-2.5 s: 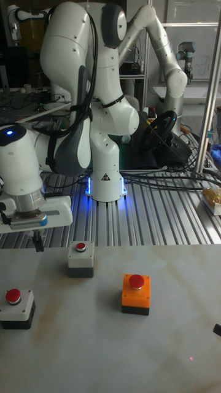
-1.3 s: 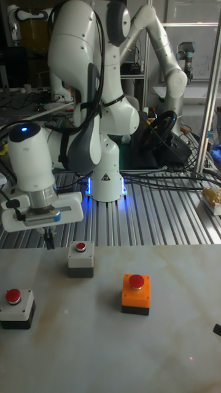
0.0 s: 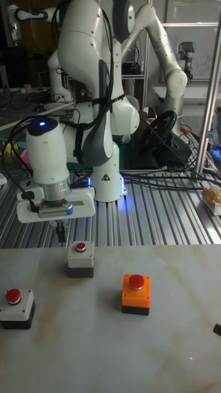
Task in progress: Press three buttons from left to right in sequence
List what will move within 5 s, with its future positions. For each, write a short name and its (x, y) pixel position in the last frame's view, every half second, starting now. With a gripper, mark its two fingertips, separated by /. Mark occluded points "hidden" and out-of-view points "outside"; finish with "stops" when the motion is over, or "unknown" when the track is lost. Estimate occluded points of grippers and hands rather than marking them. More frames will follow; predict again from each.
robot gripper: (60, 242)/(64, 241) (58, 242)/(67, 241) (54, 242)/(71, 241) (48, 243)/(78, 240) (47, 243)/(80, 240) (49, 241)/(81, 240) (50, 240)/(83, 240) (50, 241)/(82, 242) (49, 243)/(82, 243) (49, 246)/(81, 246) (48, 247)/(81, 246)

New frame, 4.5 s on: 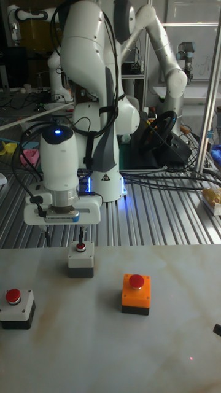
robot gripper: (49, 246)/(81, 246) (48, 247)/(81, 246) (48, 248)/(80, 247) (48, 249)/(80, 247) (48, 247)/(80, 245) (46, 240)/(79, 240) (51, 239)/(79, 238) (56, 237)/(79, 237) (61, 235)/(80, 235) (66, 234)/(80, 234) (72, 232)/(80, 232)

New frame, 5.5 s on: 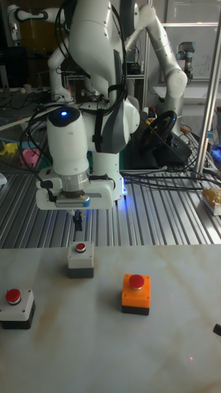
robot gripper: (77, 230)/(81, 230) (88, 227)/(92, 227) (96, 228)/(100, 228) (105, 228)/(108, 229) (108, 230)/(111, 230) (111, 232)/(115, 232) (112, 233)/(116, 233) stops

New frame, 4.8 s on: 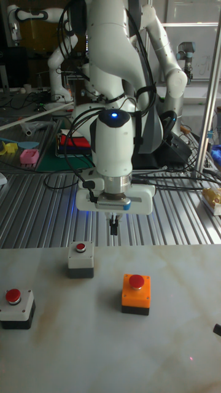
robot gripper: (112, 235)/(116, 235) (112, 234)/(116, 235) (113, 234)/(116, 234) (114, 234)/(118, 234) (118, 235)/(122, 235) (121, 237)/(125, 237) (124, 241)/(128, 241) (126, 244)/(130, 244) (129, 249)/(133, 249) (132, 255)/(136, 255) (134, 262)/(139, 262)

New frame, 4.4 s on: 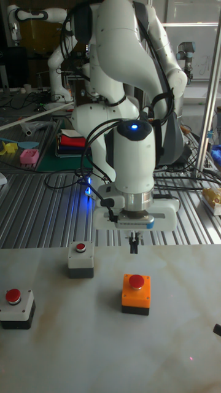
robot gripper: (132, 253)/(136, 253) (134, 260)/(138, 260) (136, 268)/(140, 268) (137, 274)/(142, 274) (136, 277)/(140, 277) (136, 279)/(139, 279) (135, 280)/(139, 280) stops

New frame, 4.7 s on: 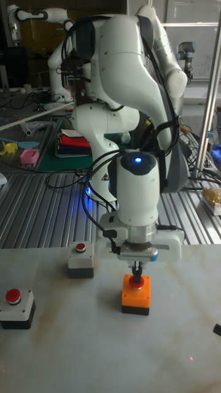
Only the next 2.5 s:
robot gripper: (135, 282)/(139, 282) (135, 280)/(139, 280) (134, 278)/(138, 278) (131, 273)/(134, 273) (123, 262)/(127, 262) (118, 256)/(123, 256)

